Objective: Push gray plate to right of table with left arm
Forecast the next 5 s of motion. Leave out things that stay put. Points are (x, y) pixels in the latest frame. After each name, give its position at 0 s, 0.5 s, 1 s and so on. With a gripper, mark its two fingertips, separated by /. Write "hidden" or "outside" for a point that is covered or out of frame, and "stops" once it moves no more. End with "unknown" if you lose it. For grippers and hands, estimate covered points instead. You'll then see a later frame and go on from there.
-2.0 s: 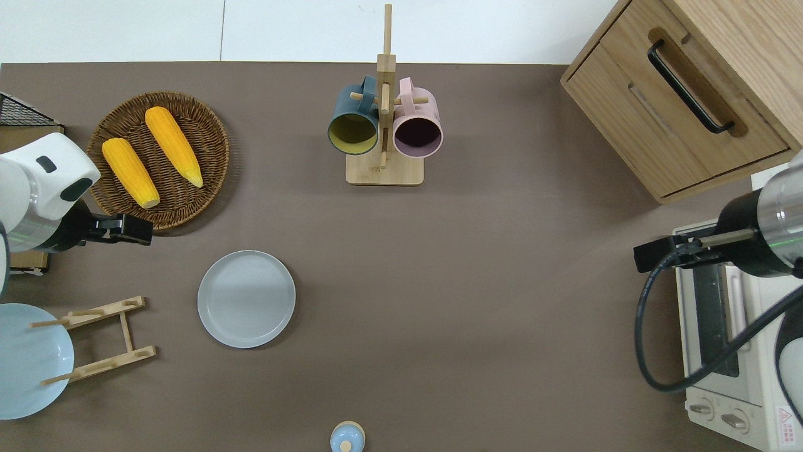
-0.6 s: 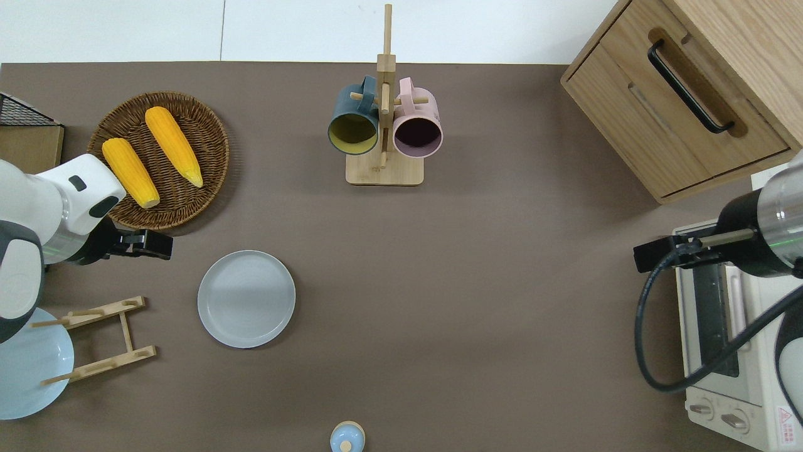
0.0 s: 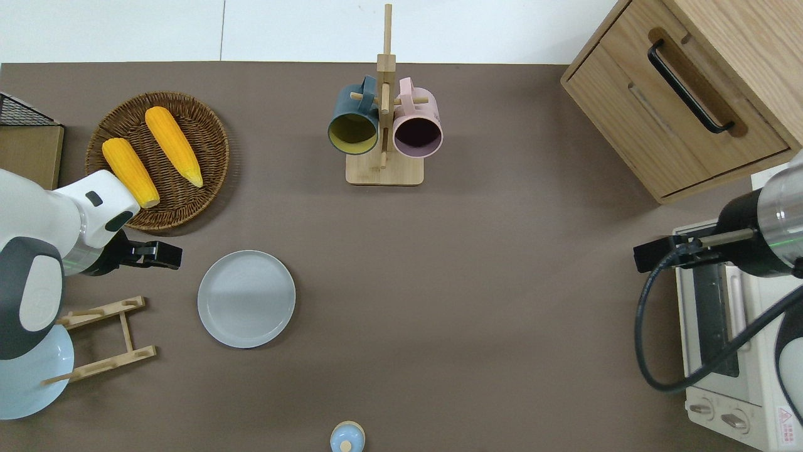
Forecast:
robot's left gripper: (176, 264)/(121, 263) (177, 264)/(123, 264) (178, 265)/(124, 265) (180, 267)/(126, 268) (187, 269)/(135, 269) (199, 281)/(149, 282) (209, 291)/(162, 292) (214, 298)/(169, 299) (213, 300)/(173, 301) (202, 301)/(190, 301) (200, 300)/(198, 300)

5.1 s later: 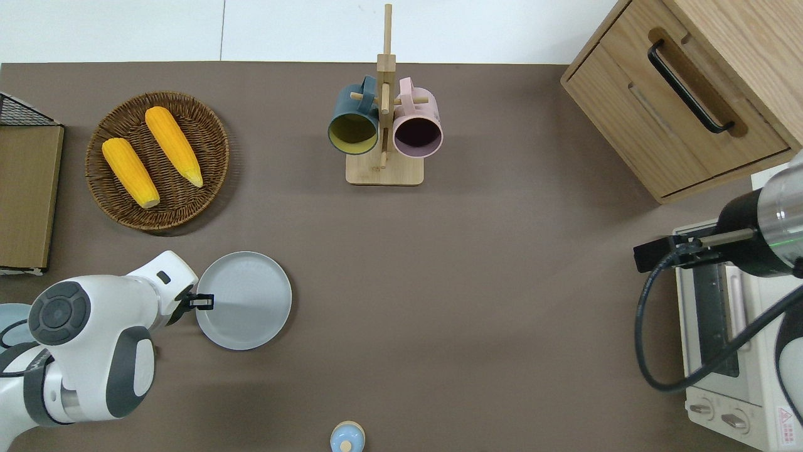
gray plate: (243, 301) (271, 300) (322, 304) (380, 309) (440, 314) (478, 311) (496, 310) stops
robot's left gripper: (200, 300)/(199, 300) (223, 301)/(222, 301) (276, 309)/(275, 309) (340, 319)/(339, 319) (397, 326)/(396, 327) (436, 326)/(435, 327) (454, 326)/(453, 326) (460, 325)/(458, 326) (472, 317)/(442, 329) (473, 307)/(431, 325) (411, 279)/(360, 298)

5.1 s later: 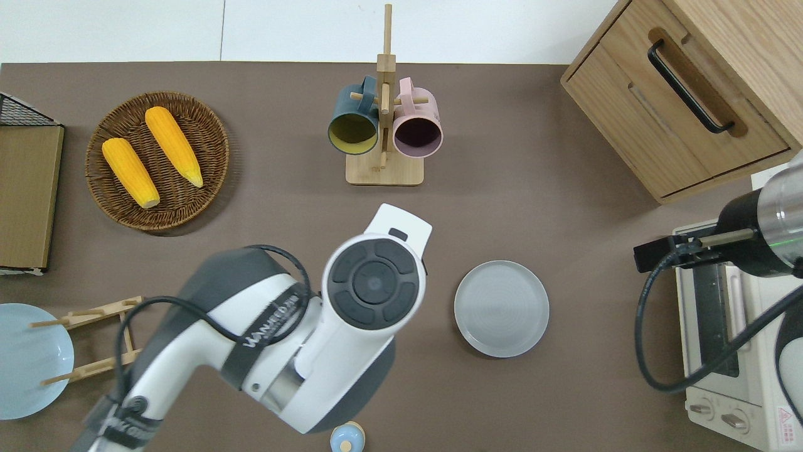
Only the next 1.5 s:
robot's left gripper: (401, 275)/(349, 294) (320, 253)/(258, 263) (229, 238)/(164, 237) (175, 229)/(110, 224)

